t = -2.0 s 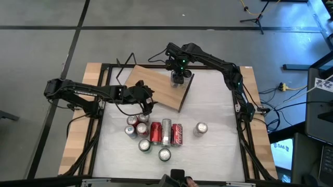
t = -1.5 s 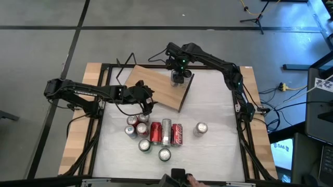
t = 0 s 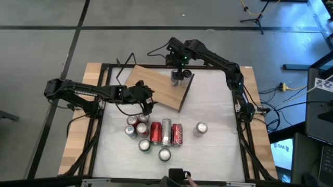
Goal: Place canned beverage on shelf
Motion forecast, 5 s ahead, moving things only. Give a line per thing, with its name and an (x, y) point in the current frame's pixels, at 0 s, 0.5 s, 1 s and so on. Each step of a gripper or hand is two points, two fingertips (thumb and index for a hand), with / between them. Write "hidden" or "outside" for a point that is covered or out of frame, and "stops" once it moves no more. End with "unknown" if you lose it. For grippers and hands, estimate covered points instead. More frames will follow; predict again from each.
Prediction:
robot's right gripper: (173, 76)/(173, 65) (172, 78)/(173, 67) (173, 79)/(174, 69) (172, 79)/(173, 72) (175, 79)/(176, 72) (174, 79)/(175, 72) (173, 80)/(174, 70) (173, 79)/(174, 69) (182, 74)/(183, 62) (194, 91)/(194, 77) (202, 108)/(201, 94)

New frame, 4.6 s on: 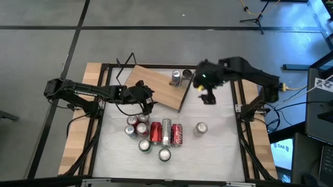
robot's left gripper: (155, 92)/(158, 102) (155, 92)/(158, 102) (156, 92)/(159, 101) (165, 87)/(167, 97) stops
robot's right gripper: (199, 96)/(198, 83) (200, 111)/(199, 98) (199, 125)/(196, 112) (209, 136)/(203, 123) (209, 132)/(202, 121) (208, 133)/(200, 122) (206, 133)/(198, 123) (205, 133)/(198, 124) (200, 132)/(198, 121) (197, 129)/(198, 118) (197, 129)/(198, 118)

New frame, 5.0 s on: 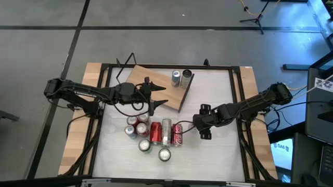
silver can with red lettering: hidden hidden hidden hidden hidden hidden hidden hidden hidden (179, 112) (171, 94)
robot's left gripper: (166, 89)/(168, 100) (166, 89)/(168, 100) (166, 89)/(168, 100) (166, 89)/(168, 100) (166, 89)/(168, 100) (166, 89)/(168, 100) (166, 89)/(168, 100) (166, 88)/(168, 99) (164, 83)/(167, 94) (159, 79)/(163, 89) (155, 83)/(158, 93)
robot's right gripper: (197, 129)/(198, 118) (197, 130)/(198, 117) (199, 130)/(197, 117) (198, 131)/(194, 117) (197, 131)/(193, 118) (197, 132)/(193, 119) (197, 131)/(193, 121) (196, 131)/(193, 121) (191, 128)/(188, 117) (180, 111)/(179, 99) (172, 95)/(172, 83)

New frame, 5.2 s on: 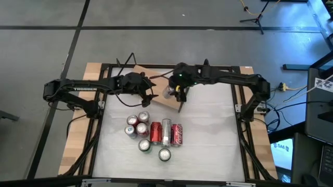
robot's left gripper: (156, 86)/(158, 95) (158, 89)/(160, 98) (159, 90)/(161, 99) (159, 90)/(161, 99) (159, 90)/(161, 99) (159, 90)/(161, 99) (159, 90)/(161, 99) (159, 90)/(161, 99) (159, 90)/(161, 99) (160, 90)/(161, 99) (164, 88)/(165, 97)
robot's right gripper: (170, 94)/(169, 84) (169, 98)/(168, 88) (170, 100)/(169, 90) (169, 99)/(168, 89) (169, 99)/(168, 89) (169, 99)/(168, 89) (168, 99)/(167, 89) (168, 99)/(167, 87) (168, 98)/(167, 86) (173, 94)/(172, 81) (190, 90)/(191, 76)

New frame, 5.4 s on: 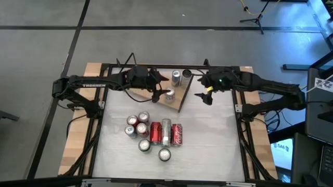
silver can with red lettering: (170, 96) (170, 96) (170, 96) (170, 96) (170, 95) (169, 95) (169, 95) (168, 91) (167, 87) (166, 82) (164, 76)
robot's left gripper: (169, 80)/(171, 90) (176, 78)/(176, 88) (176, 76)/(177, 87) (172, 78)/(173, 91) (171, 84)/(173, 97) (170, 85)/(171, 97) (169, 87)/(171, 99) (170, 87)/(172, 97) (168, 85)/(170, 93) (164, 73)/(167, 82) (164, 69)/(166, 77)
robot's right gripper: (194, 94)/(197, 81) (193, 100)/(197, 89) stops

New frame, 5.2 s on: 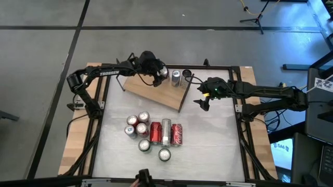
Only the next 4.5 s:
hand on the left: (139, 184)/(138, 179) (140, 183)/(140, 179) (141, 182)/(141, 178) (143, 181)/(141, 177) (142, 182)/(142, 177) (140, 183)/(142, 177) (140, 184)/(139, 178) outside (132, 186)/(130, 183) (135, 186)/(131, 183)
robot's left gripper: (164, 68)/(166, 76) (165, 69)/(168, 77) (166, 70)/(168, 78) (166, 70)/(169, 79) (166, 70)/(169, 79) (167, 68)/(169, 78) (166, 64)/(168, 73) (153, 63)/(158, 72) (155, 70)/(158, 77) (159, 69)/(162, 75)

